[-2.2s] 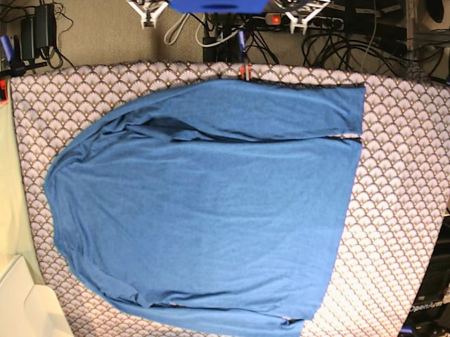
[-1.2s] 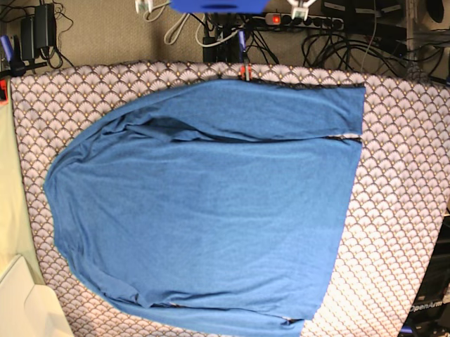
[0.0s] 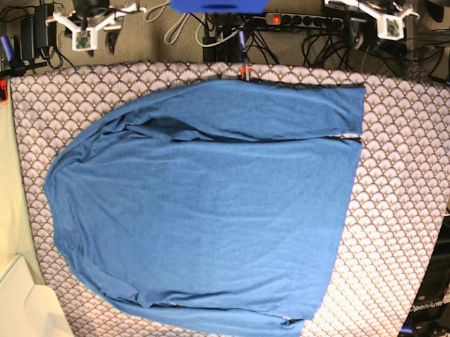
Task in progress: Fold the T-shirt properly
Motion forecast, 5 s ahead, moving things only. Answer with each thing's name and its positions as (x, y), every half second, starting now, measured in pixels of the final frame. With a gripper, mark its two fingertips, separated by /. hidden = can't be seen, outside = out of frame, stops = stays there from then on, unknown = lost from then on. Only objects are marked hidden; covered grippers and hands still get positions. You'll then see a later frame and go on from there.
blue long-sleeved T-shirt: (208, 206) (208, 206) (208, 206) (208, 206) (208, 206) (208, 206) (208, 206) (208, 206) (208, 207) (207, 210) (205, 217)
robot's left gripper: (369, 49)/(349, 46) (371, 90)/(348, 89) (385, 87)/(364, 89) (382, 98)/(361, 100) (362, 95)/(341, 97) (351, 95)/(350, 95) (351, 95)/(350, 95) (351, 95)/(350, 95) (352, 100)/(351, 100) (354, 116)/(353, 116) (368, 149)/(366, 150)
robot's right gripper: (115, 56)/(96, 58) (123, 109)/(104, 112) (115, 122)/(96, 124) (116, 121)/(97, 124) (122, 119)/(104, 123) (123, 116)/(105, 120) (114, 116)/(97, 118) (116, 121)/(102, 123) (108, 115)/(106, 116) (103, 124)/(101, 125) (102, 146)/(100, 147)

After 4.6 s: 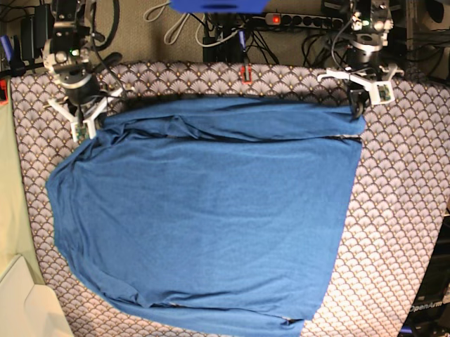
blue long-sleeved T-shirt: (207, 211) (204, 218) (202, 226) (202, 229) stops
robot's left gripper: (354, 118)/(353, 118) (374, 153)/(373, 153) (370, 171)/(368, 172) (369, 175)/(367, 176) (368, 182)/(367, 182) (367, 181)/(366, 182) (347, 184)/(346, 184) (353, 186)/(343, 188) (354, 194)/(342, 197) (367, 177)/(341, 184) (362, 151)/(337, 158)
robot's right gripper: (103, 128)/(101, 129) (102, 152)/(100, 152) (107, 175)/(105, 175) (109, 192)/(107, 192) (121, 195)/(119, 196) (121, 195)/(119, 195) (112, 196)/(110, 197) (106, 191)/(105, 192) (107, 188)/(104, 189) (113, 179)/(96, 184) (116, 174)/(99, 179)

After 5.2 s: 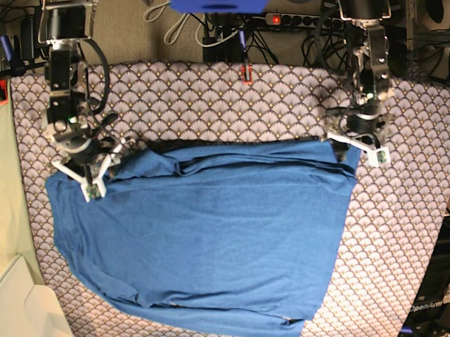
blue long-sleeved T-shirt: (201, 232) (201, 232) (201, 232) (201, 231) (201, 230) (202, 228) (203, 223) (207, 210) (209, 191) (209, 189) (209, 196)
robot's left gripper: (358, 153)/(339, 159) (349, 158)/(347, 159) (350, 162)/(348, 163) (351, 166)/(349, 167) (351, 169)/(349, 170) (349, 166)/(347, 166) (356, 153)/(355, 153) (372, 131)/(371, 131) (374, 102)/(373, 102) (375, 102)/(374, 102) (391, 133)/(391, 134)
robot's right gripper: (116, 169)/(99, 174) (147, 152)/(130, 161) (153, 152)/(135, 159) (151, 155)/(135, 162) (146, 150)/(144, 151) (143, 139)/(141, 140) (144, 129)/(142, 130) (147, 108)/(145, 109) (143, 75)/(141, 76) (143, 74)/(141, 75) (141, 101)/(139, 102)

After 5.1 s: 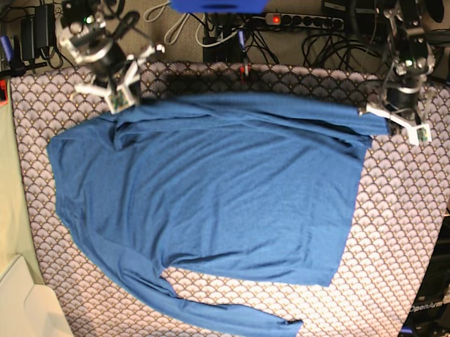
blue long-sleeved T-shirt: (209, 197) (203, 210) (202, 214) stops
robot's left gripper: (392, 138)/(391, 138) (385, 159)/(384, 159) (377, 187)/(376, 188) (367, 201)/(366, 202) (362, 217)/(361, 217) (369, 215)/(355, 220) (366, 180)/(341, 186) (363, 163)/(339, 169) (353, 170)/(349, 170) (354, 173)/(350, 174) (354, 173)/(350, 174)
robot's right gripper: (141, 108)/(139, 109) (129, 149)/(127, 150) (129, 172)/(127, 173) (124, 183)/(122, 184) (132, 185)/(130, 186) (138, 182)/(123, 190) (124, 179)/(107, 188) (114, 166)/(97, 174) (83, 154)/(66, 161) (88, 145)/(72, 152) (85, 145)/(69, 152)

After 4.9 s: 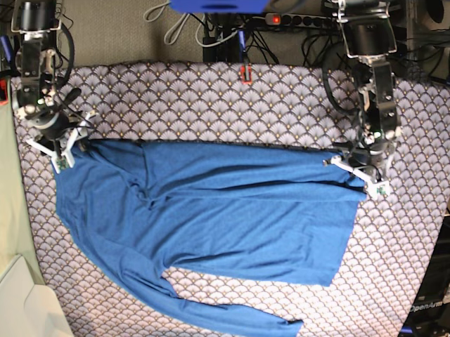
blue long-sleeved T-shirt: (201, 218) (201, 217) (201, 210) (203, 196) (206, 180) (208, 173) (210, 166) stops
robot's left gripper: (354, 173)/(350, 174) (359, 176)/(355, 177) (365, 171)/(361, 172) (363, 146)/(360, 146) (375, 122)/(371, 123) (379, 103)/(375, 103) (386, 103)/(371, 103) (390, 103)/(369, 103) (391, 126)/(369, 125) (390, 197)/(370, 202) (380, 211)/(360, 214)
robot's right gripper: (86, 145)/(70, 152) (81, 143)/(79, 145) (72, 134)/(70, 135) (76, 108)/(74, 110) (78, 93)/(76, 94) (80, 86)/(78, 88) (83, 85)/(75, 90) (80, 86)/(68, 94) (71, 134)/(59, 140) (85, 206)/(73, 211) (93, 216)/(82, 219)

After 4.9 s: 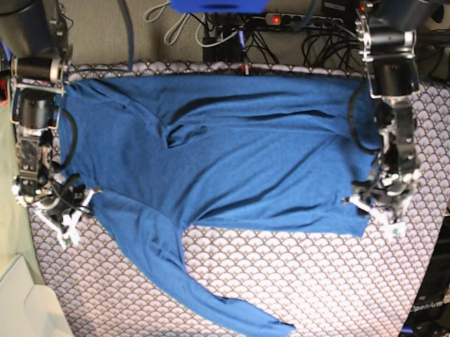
blue long-sleeved T-shirt: (210, 165) (210, 165) (210, 165) (210, 165) (210, 165) (210, 165) (210, 164) (210, 164) (211, 154) (212, 144) (213, 137)
robot's left gripper: (379, 212)/(360, 216) (381, 218)/(361, 222) (380, 216)/(361, 220) (372, 223)/(353, 227) (363, 226)/(344, 228) (362, 218)/(344, 222) (360, 218)/(358, 218) (345, 212)/(344, 212) (367, 199)/(366, 200) (375, 184)/(373, 184) (385, 157)/(383, 157)
robot's right gripper: (95, 215)/(84, 218) (96, 215)/(86, 217) (107, 205)/(96, 208) (105, 207)/(104, 207) (105, 207)/(104, 207) (105, 207)/(103, 207) (104, 207)/(103, 207) (97, 206)/(95, 207) (85, 194)/(84, 194) (85, 166)/(84, 166) (73, 144)/(72, 145)

